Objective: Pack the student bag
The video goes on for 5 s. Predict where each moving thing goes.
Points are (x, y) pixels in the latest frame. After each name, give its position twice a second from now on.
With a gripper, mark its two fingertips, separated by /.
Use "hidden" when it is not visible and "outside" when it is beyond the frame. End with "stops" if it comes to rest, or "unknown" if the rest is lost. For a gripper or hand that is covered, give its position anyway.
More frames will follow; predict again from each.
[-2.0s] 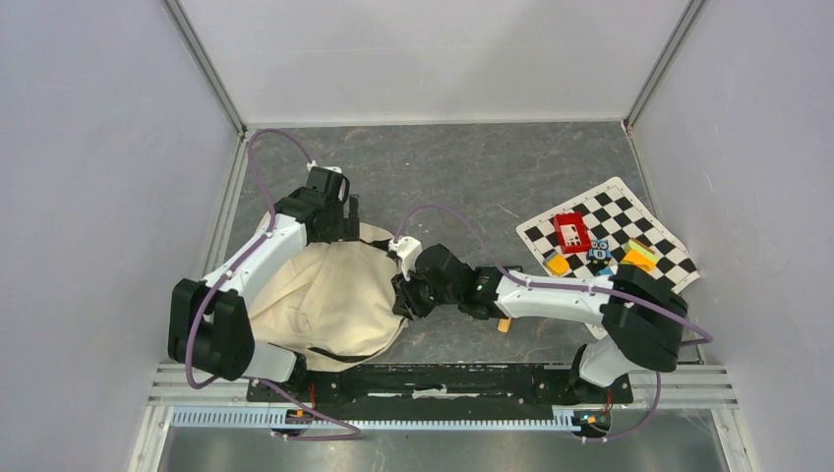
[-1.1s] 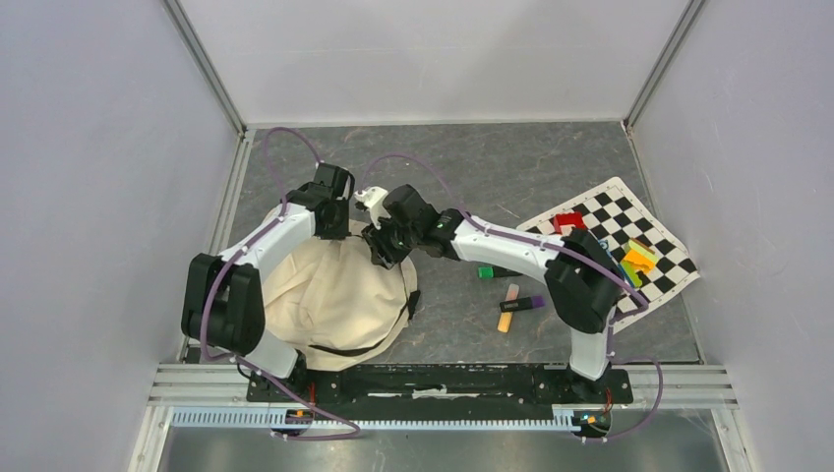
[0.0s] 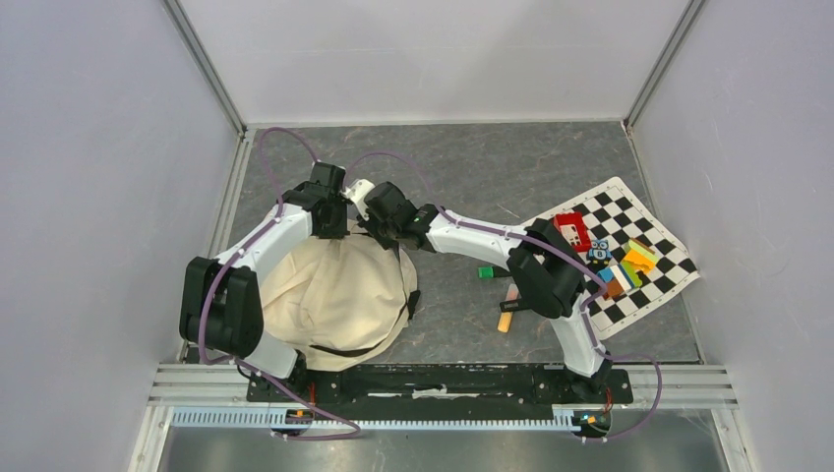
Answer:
robot's left gripper: (340, 236)/(341, 236) (339, 236)/(341, 236) (338, 236)/(340, 236) (336, 235)/(337, 235) (332, 235)/(341, 234) (364, 246)/(394, 246) (392, 275)/(413, 273) (404, 273)/(404, 273) (408, 256)/(408, 256) (404, 236)/(404, 236) (391, 214)/(391, 214)
robot's right gripper: (378, 235)/(381, 233) (384, 236)/(384, 236) (404, 243)/(404, 243) (411, 273)/(411, 273) (412, 298)/(412, 298) (407, 295)/(407, 295) (409, 295)/(409, 295) (408, 294)/(408, 294) (415, 294)/(415, 294) (412, 304)/(412, 304) (404, 307)/(404, 307)

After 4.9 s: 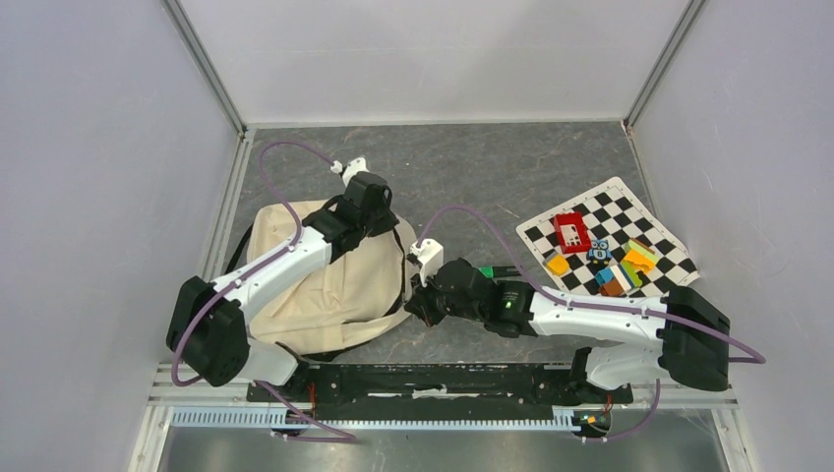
robot's left gripper: (392, 215)/(392, 215) (370, 205)/(398, 196) (382, 267)/(410, 268) (397, 292)/(415, 294) (408, 292)/(409, 292) (411, 277)/(411, 277) (410, 256)/(410, 256) (412, 239)/(412, 239) (402, 218)/(402, 218) (395, 214)/(397, 213) (384, 232)/(406, 228)
robot's right gripper: (405, 308)/(405, 308) (404, 317)/(404, 317) (405, 314)/(405, 314) (405, 314)/(405, 314) (406, 313)/(406, 313) (407, 307)/(407, 307) (407, 302)/(407, 302) (409, 288)/(409, 288) (401, 271)/(401, 271) (401, 268)/(401, 268) (408, 285)/(408, 285)

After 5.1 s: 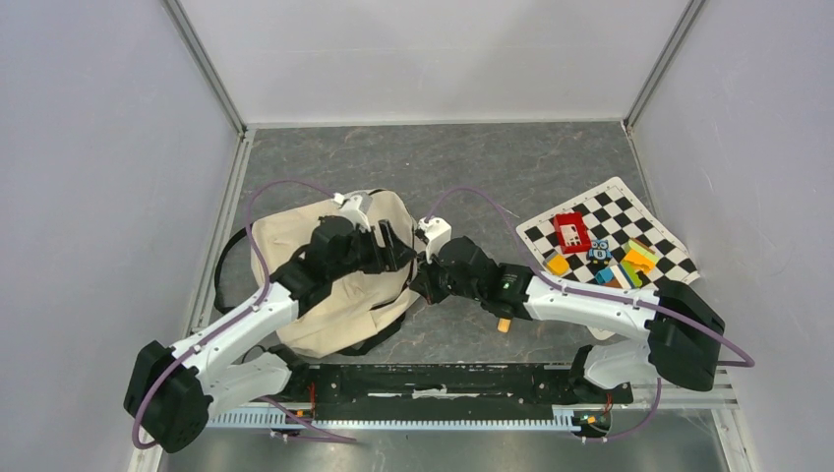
beige backpack: (335, 274) (339, 272) (344, 270) (346, 267) (345, 264) (345, 247) (347, 249) (345, 244) (357, 258) (374, 276) (373, 278)
robot's left gripper: (392, 253)/(415, 252) (419, 269)/(421, 269) (434, 246)/(434, 246) (427, 238)/(427, 238) (419, 216)/(419, 216) (378, 172)/(378, 172) (352, 195)/(378, 188) (375, 255)/(398, 253) (419, 281)/(439, 280) (404, 254)/(437, 253) (383, 194)/(417, 199)
robot's right gripper: (411, 284)/(411, 284) (416, 287)/(416, 287) (425, 278)/(425, 278) (420, 277)/(420, 277) (416, 255)/(416, 255) (396, 202)/(396, 202) (410, 220)/(410, 220) (432, 217)/(432, 217) (429, 211)/(429, 211) (438, 208)/(438, 208) (443, 217)/(443, 217)

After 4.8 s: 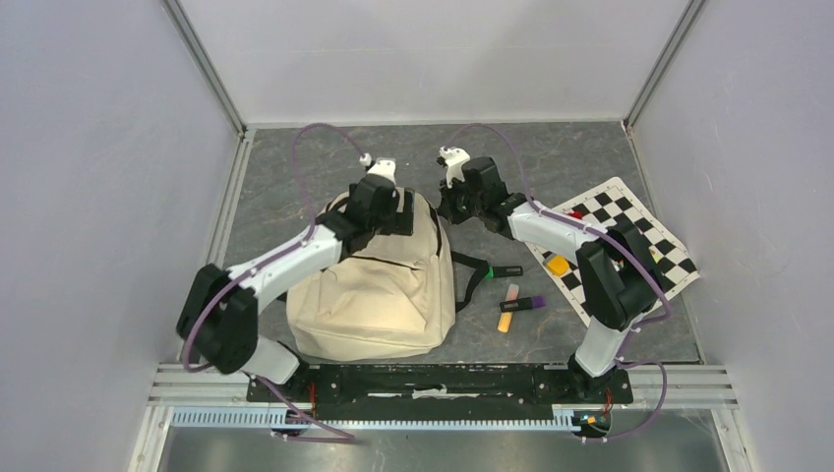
robot's left gripper: (375, 216)/(410, 220) (395, 185)/(428, 190) (408, 204)/(414, 204) (411, 206)/(411, 206) (417, 210)/(417, 210) (417, 212)/(417, 212) (410, 209)/(418, 208) (391, 220)/(425, 218) (345, 229)/(381, 225) (313, 245)/(351, 241) (312, 259)/(348, 253)
robot's right gripper: (440, 210)/(440, 210) (444, 217)/(444, 217) (446, 225)/(446, 225) (442, 247)/(442, 247) (449, 266)/(449, 266) (447, 276)/(447, 276) (452, 295)/(452, 295) (451, 301)/(454, 300) (453, 276)/(481, 264) (452, 271)/(456, 269) (425, 206)/(425, 206)

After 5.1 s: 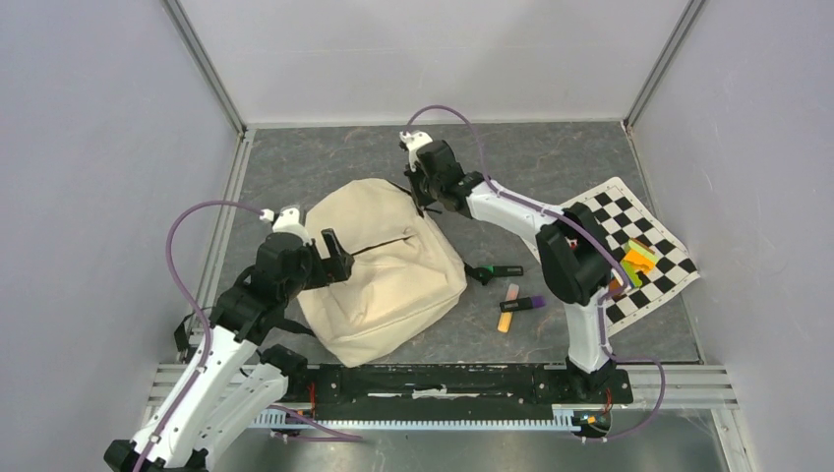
robot's left gripper: (316, 264)/(351, 257) (316, 272)/(350, 260) (279, 263)/(307, 241) (295, 265)/(315, 246) (302, 262)/(313, 252) (303, 261)/(313, 251) (303, 259)/(313, 249) (303, 259)/(313, 249) (305, 257)/(312, 251) stops
robot's right gripper: (416, 192)/(416, 192) (417, 193)/(439, 181) (359, 273)/(379, 252) (321, 298)/(339, 276) (331, 282)/(345, 266) (334, 273)/(339, 267) (335, 264)/(343, 257) (332, 263)/(342, 255) (341, 259)/(342, 259) (358, 249)/(358, 249) (395, 231)/(395, 231)

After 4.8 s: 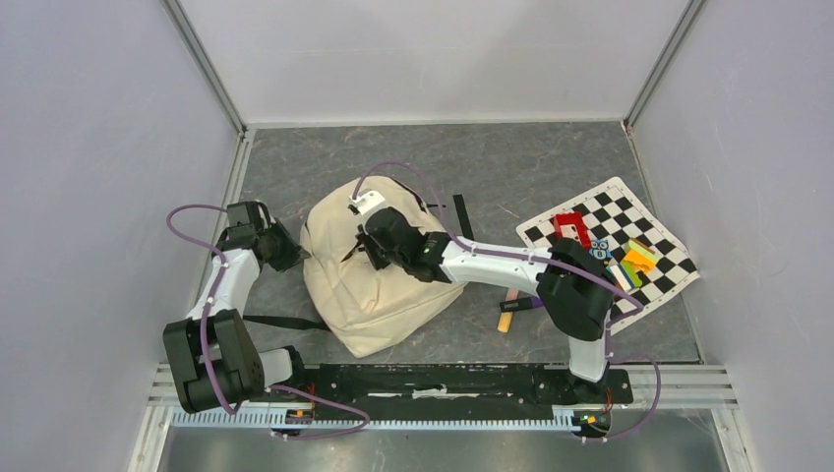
robot's left gripper: (308, 255)/(308, 255) (309, 253)/(309, 253) (298, 256)/(323, 237) (346, 225)/(378, 229) (354, 225)/(386, 236) (350, 230)/(367, 235) (356, 234)/(356, 234) (355, 250)/(355, 250) (347, 263)/(350, 262) (348, 268)/(350, 267) (354, 270)/(354, 270)
robot's right gripper: (370, 246)/(370, 246) (434, 217)/(434, 217) (439, 217)/(456, 208) (447, 238)/(474, 223) (467, 281)/(498, 269) (458, 299)/(484, 293) (449, 295)/(462, 292) (431, 221)/(431, 221) (420, 198)/(443, 186) (374, 254)/(394, 232) (372, 282)/(387, 261)

